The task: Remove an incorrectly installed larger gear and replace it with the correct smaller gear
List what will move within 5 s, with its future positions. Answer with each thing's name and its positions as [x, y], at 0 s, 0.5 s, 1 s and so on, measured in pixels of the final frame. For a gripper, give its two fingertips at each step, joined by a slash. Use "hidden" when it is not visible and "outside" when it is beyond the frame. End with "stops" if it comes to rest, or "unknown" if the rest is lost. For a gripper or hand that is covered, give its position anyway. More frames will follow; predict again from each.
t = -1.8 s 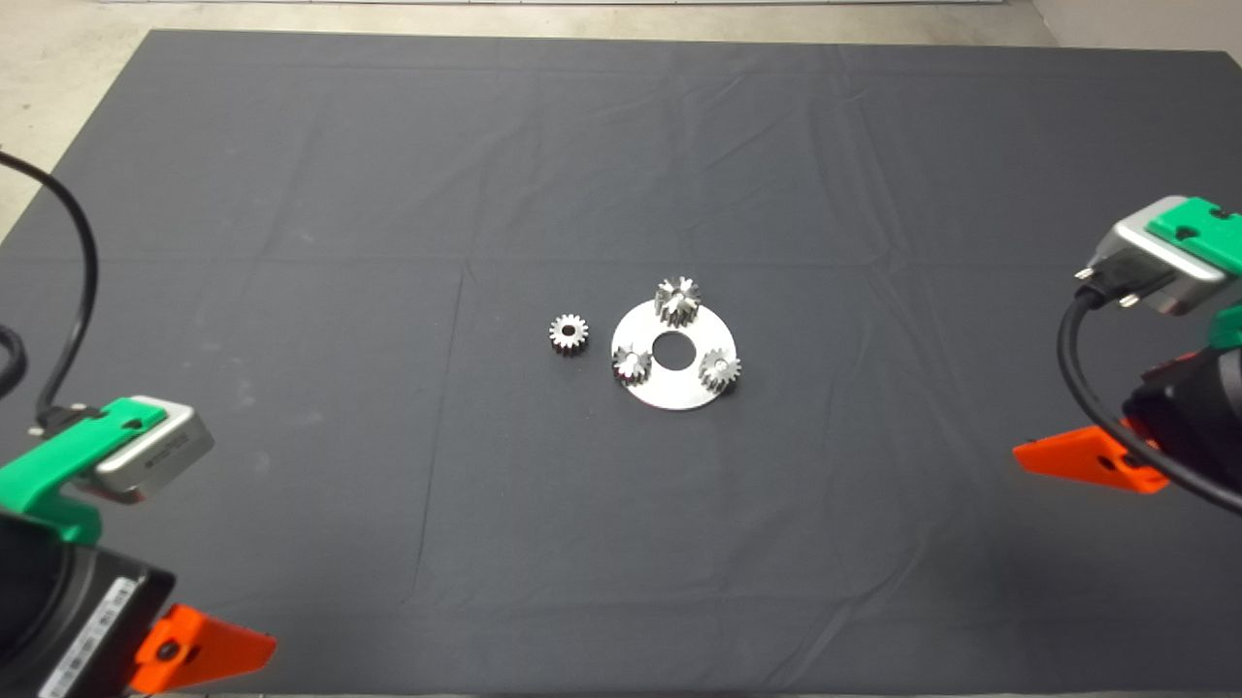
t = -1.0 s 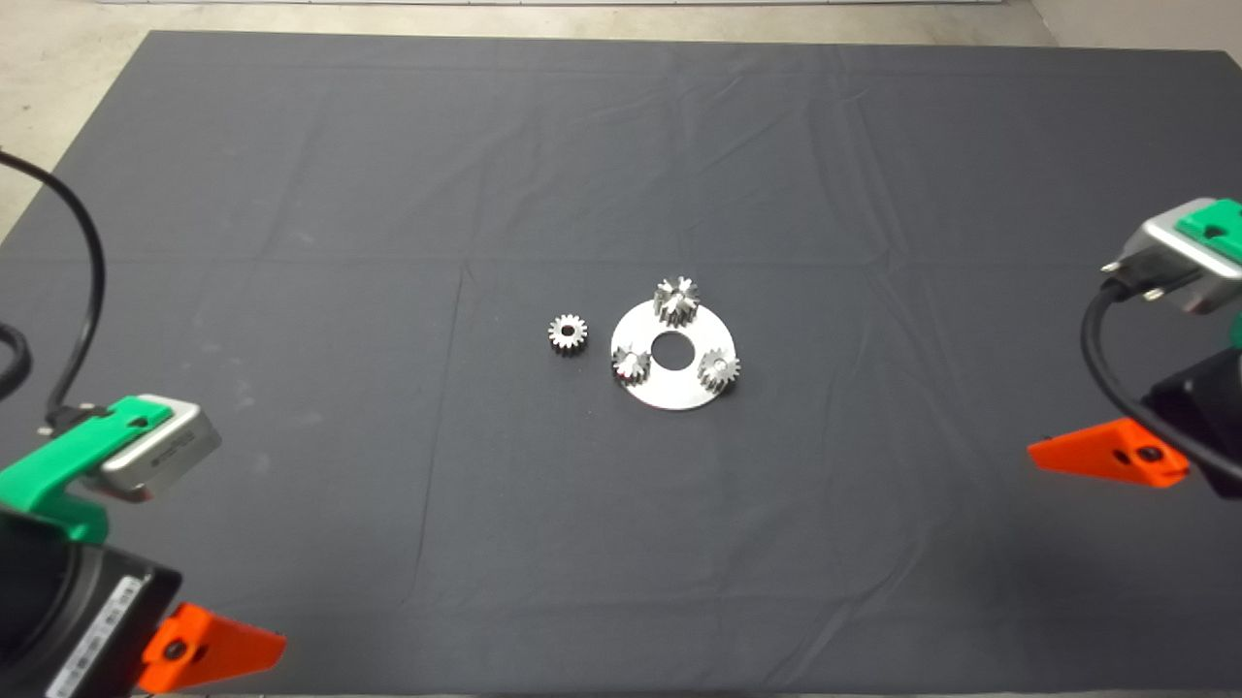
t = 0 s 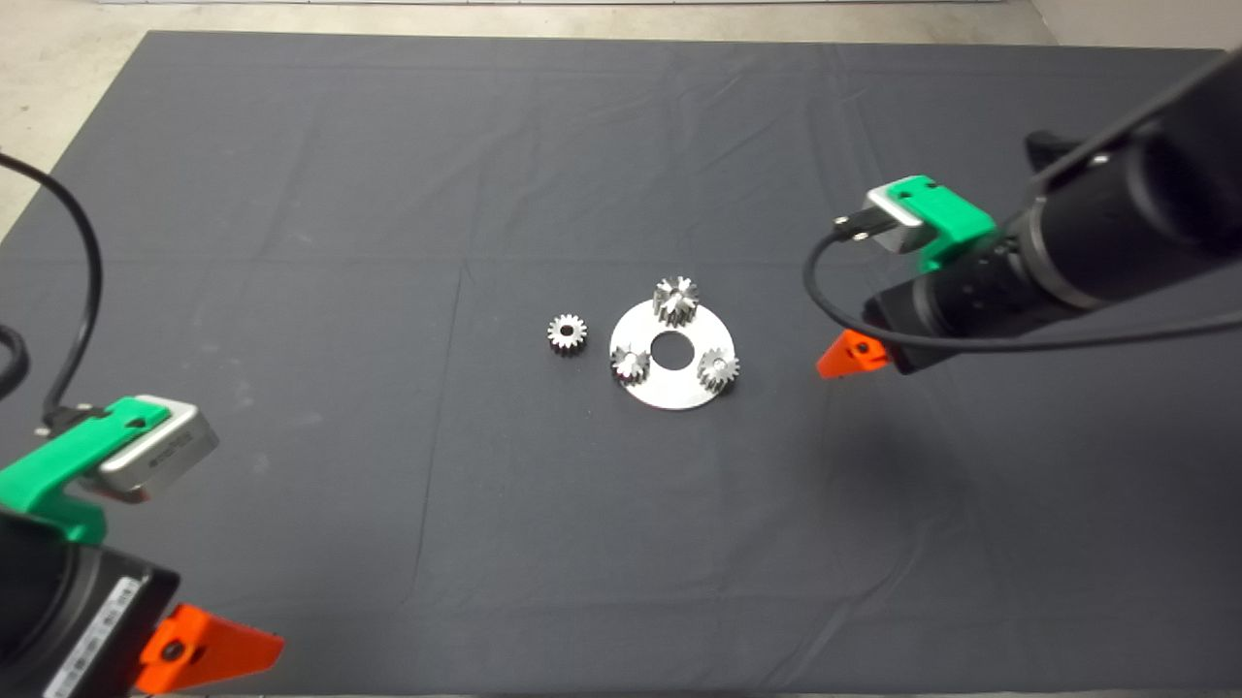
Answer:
right gripper: [817, 374]/[866, 353] [739, 340]/[808, 314] [670, 311]/[757, 283] [656, 320]/[742, 294] [648, 323]/[732, 298] [651, 323]/[728, 299] [654, 322]/[723, 299] [653, 317]/[717, 296] [654, 314]/[713, 295] [658, 316]/[709, 298] [660, 318]/[703, 302]

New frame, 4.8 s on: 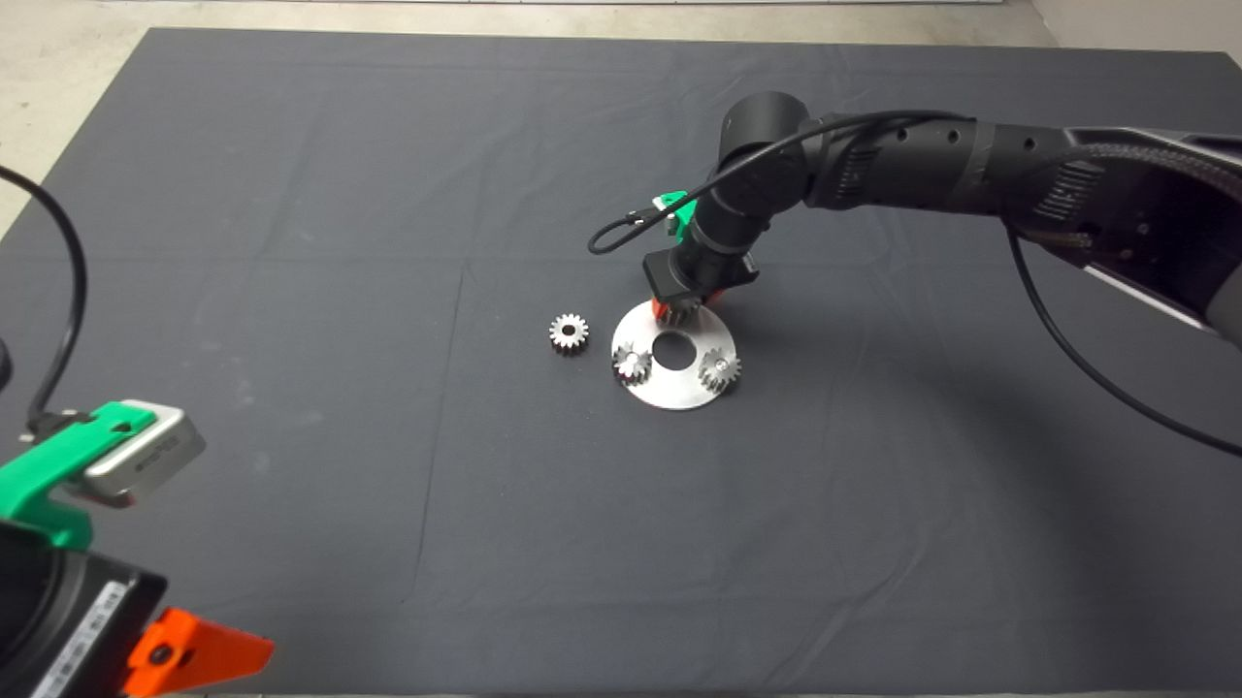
larger silver gear: [677, 301] [677, 301] [677, 301] [676, 286] [687, 271] [754, 285] [847, 302] [869, 339] [868, 399] [876, 439] [879, 441]
left gripper: [274, 646]/[256, 638] [274, 646]/[256, 638] [274, 646]/[256, 638] [274, 646]/[256, 638] [278, 646]/[260, 638] [320, 621]/[296, 609] [427, 525]/[376, 501] [521, 426]/[438, 394] [560, 396]/[474, 365] [580, 378]/[493, 346] [587, 370]/[502, 337]
right gripper: [660, 318]/[704, 302] [661, 318]/[701, 301] [662, 318]/[697, 299] [658, 301]/[696, 282] [666, 283]/[706, 265] [731, 297]/[771, 278] [822, 314]/[863, 294] [844, 352]/[886, 330] [840, 404]/[885, 383] [850, 438]/[893, 416] [866, 446]/[899, 418]

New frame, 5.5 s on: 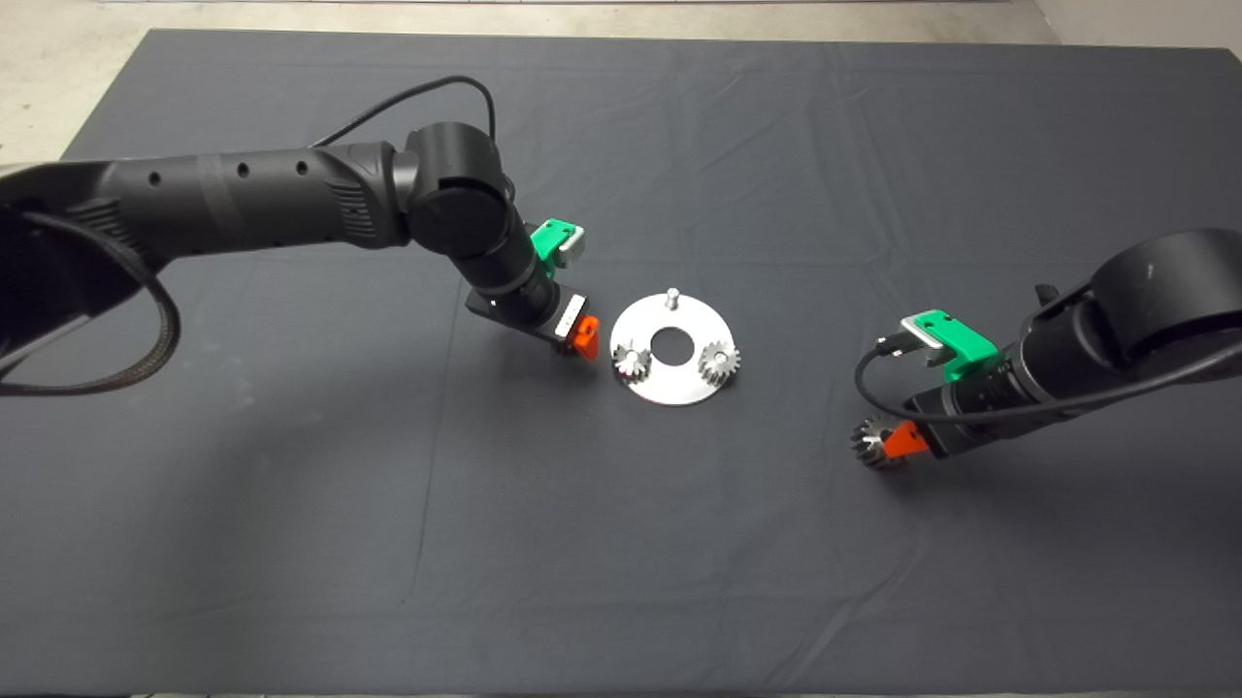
left gripper: [594, 363]/[510, 328] [597, 358]/[513, 324] [600, 353]/[516, 320] [605, 352]/[522, 320] [594, 345]/[514, 316] [597, 348]/[526, 320] [601, 348]/[538, 323] [596, 347]/[548, 326] stops
right gripper: [881, 454]/[904, 421] [942, 404]/[962, 382] [1003, 355]/[1019, 343] [1042, 382]/[1050, 372] [1046, 384]/[1054, 374] [1051, 386]/[1058, 376] [1054, 385]/[1062, 376] stops

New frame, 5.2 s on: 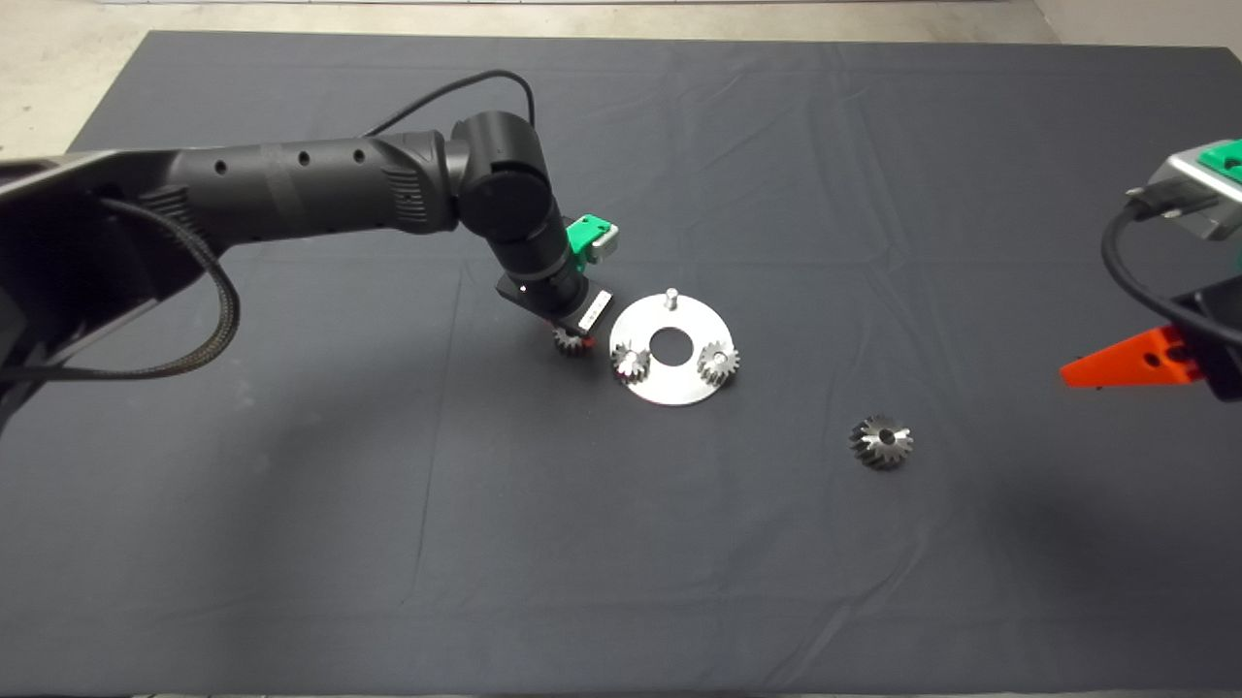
smaller silver gear: [572, 335] [571, 319] [547, 279] [590, 277] [623, 276] [644, 277] [664, 279] stops
left gripper: [588, 347]/[557, 328] [588, 329]/[553, 312] [563, 291]/[530, 273] [606, 285]/[572, 269] [641, 282]/[606, 267] [661, 283]/[626, 269] [682, 285]/[647, 271] stops

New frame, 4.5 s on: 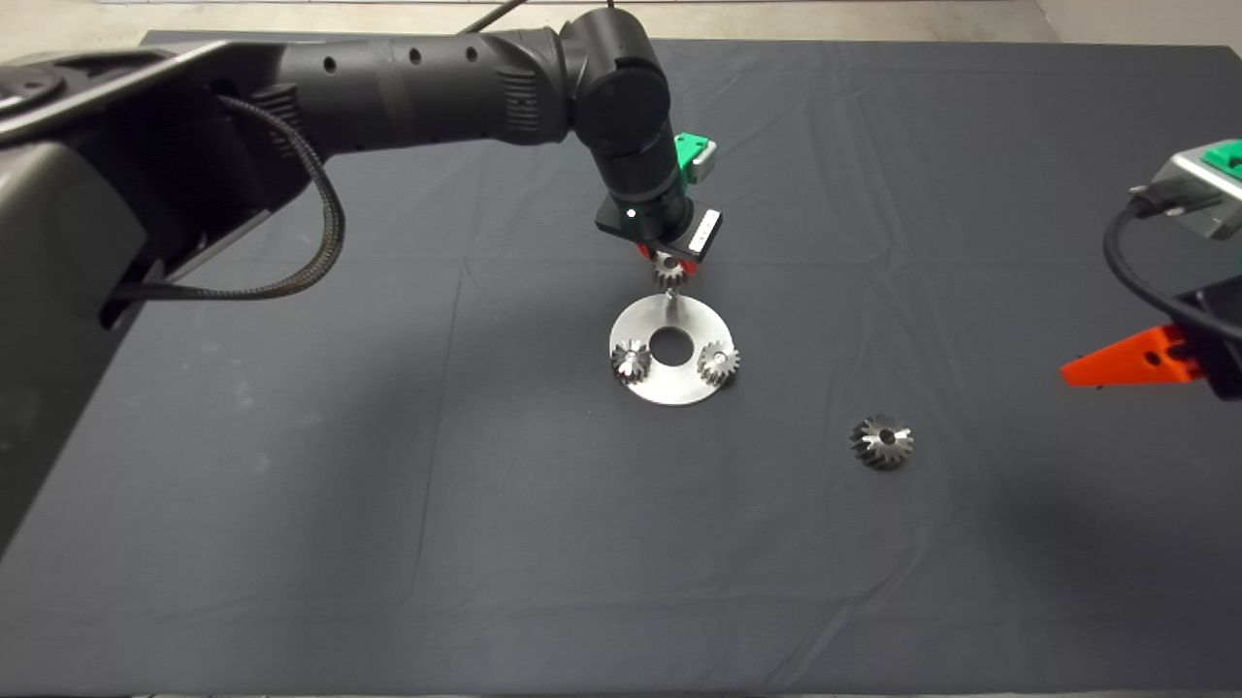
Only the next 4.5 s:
smaller silver gear: [671, 269] [668, 271] [666, 281] [667, 283] [669, 285] [671, 288] stops

